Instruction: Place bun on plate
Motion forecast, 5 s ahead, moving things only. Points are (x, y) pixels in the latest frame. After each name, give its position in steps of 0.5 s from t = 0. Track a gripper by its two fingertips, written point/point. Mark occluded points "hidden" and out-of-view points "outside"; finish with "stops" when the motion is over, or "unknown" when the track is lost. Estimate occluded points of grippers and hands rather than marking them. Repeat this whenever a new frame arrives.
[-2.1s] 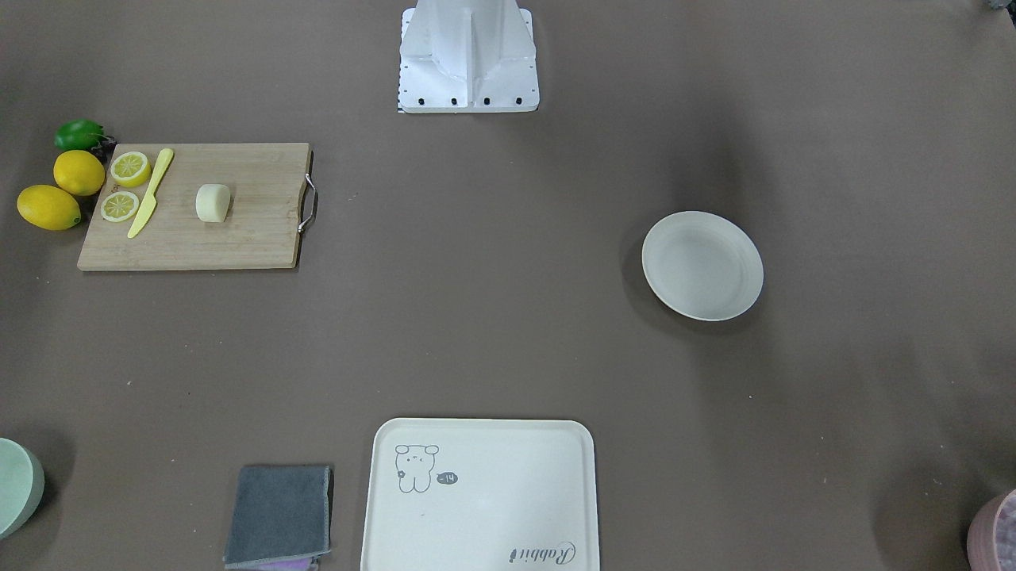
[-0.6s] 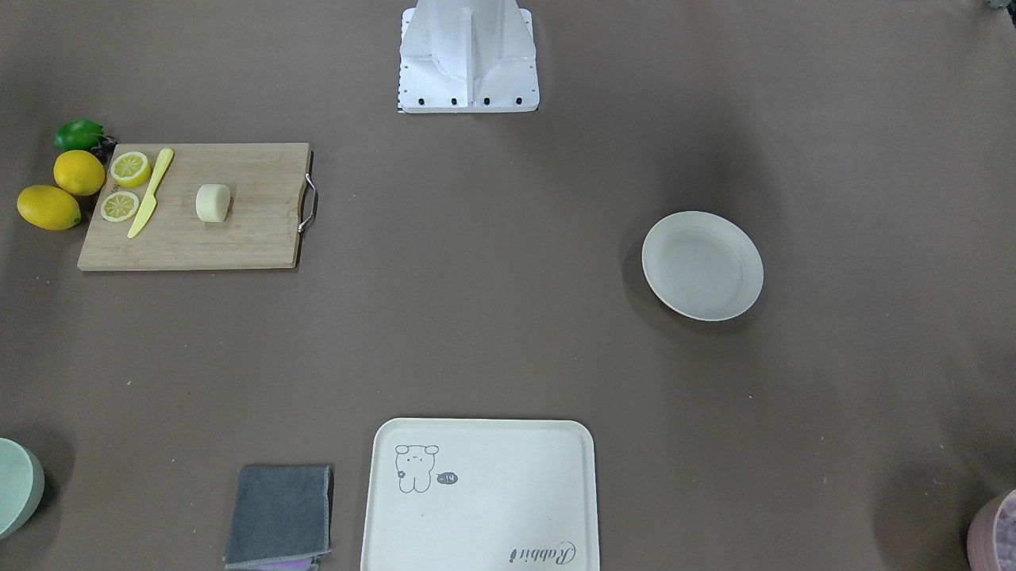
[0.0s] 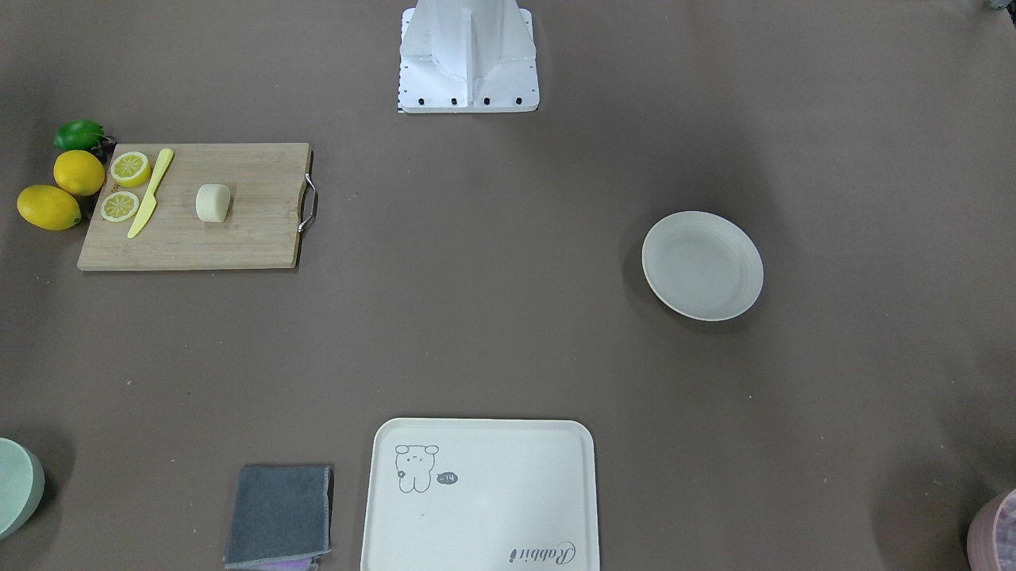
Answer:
round white plate: (702, 265) (702, 265) (702, 265) (702, 265) (702, 265) (698, 264) (692, 263) (623, 253) (544, 241) (490, 233) (485, 232)
robot's left gripper: outside outside (995, 276)/(926, 260) (850, 291)/(798, 278) (795, 289)/(751, 276) (773, 282)/(740, 271) (747, 273)/(744, 272) (704, 269)/(703, 269) (604, 253)/(602, 253) (540, 229)/(539, 229) (536, 227)/(533, 227)
robot's right gripper: outside outside outside (10, 248)/outside (24, 252)/outside (23, 252)/outside (24, 252)/outside (24, 251)/outside (26, 250)/outside (28, 249)/outside (53, 241)/outside

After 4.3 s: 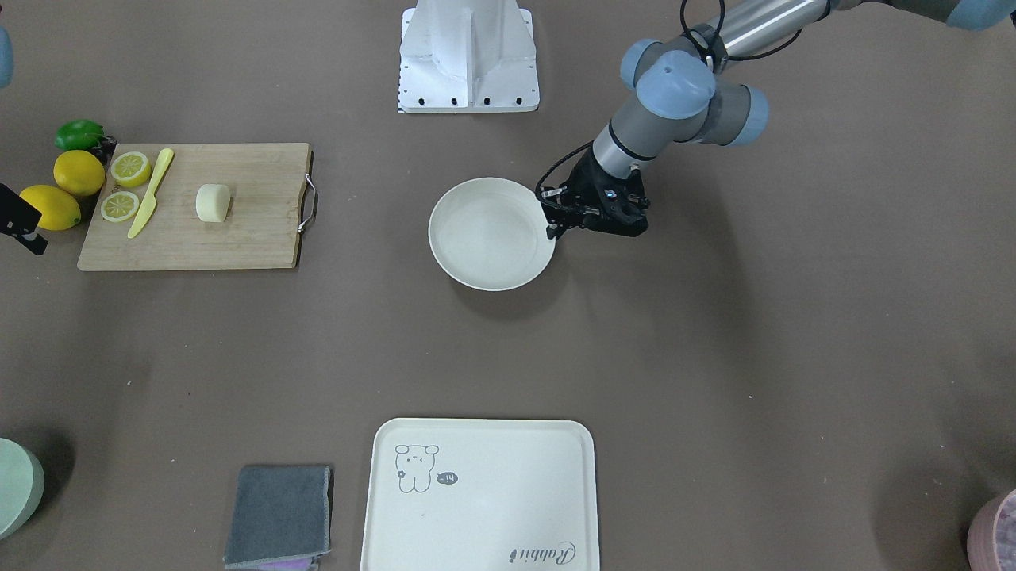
pale steamed bun: (213, 201) (213, 201) (213, 201) (213, 201) (213, 201) (213, 202) (214, 203) (256, 210) (328, 221) (399, 232) (435, 230)
robot's left gripper: (551, 234)/(549, 234) (535, 226)/(533, 226) (577, 240)/(545, 236) (765, 271)/(707, 265) (1011, 273)/(938, 265) outside/(992, 255) outside/(998, 255) outside/(998, 255) outside/(1000, 255) outside/(1002, 250) outside/(1002, 247)
robot's right gripper: (27, 250)/outside (38, 246)/outside (99, 230)/(33, 233) (167, 213)/(106, 212) (215, 201)/(157, 197) (231, 193)/(177, 190) (225, 204)/(191, 204) (220, 205)/(210, 205) (294, 214)/(288, 214) (403, 229)/(397, 229) (480, 226)/(453, 223)

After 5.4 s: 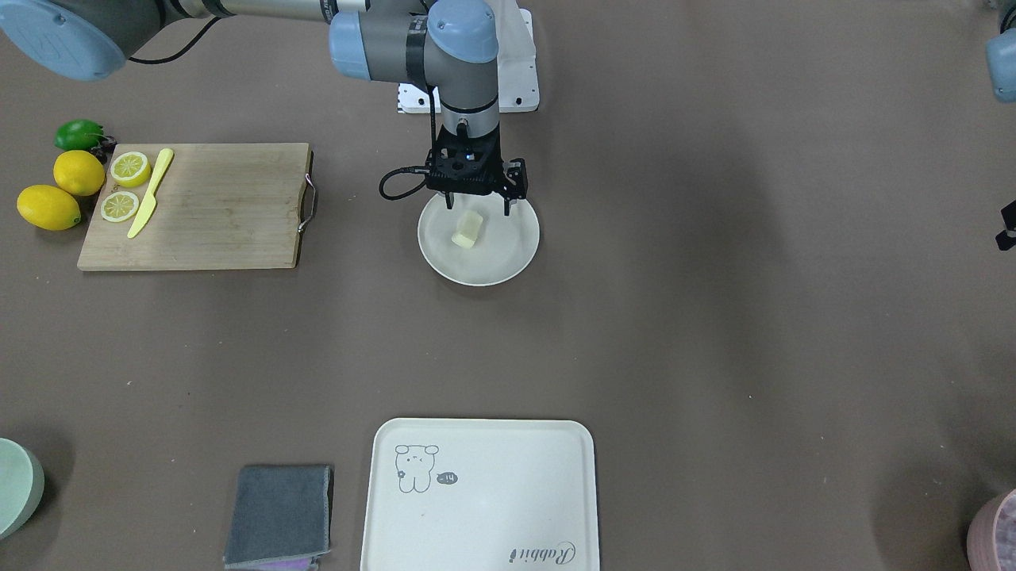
robot's left gripper: outside/(1001, 245) outside/(1007, 237) outside outside outside outside outside outside outside outside outside
robot's right gripper: (502, 209)/(448, 203) (501, 208)/(446, 202) (472, 218)/(413, 211) (353, 267)/(286, 263) (131, 308)/(48, 311) outside outside outside outside stops

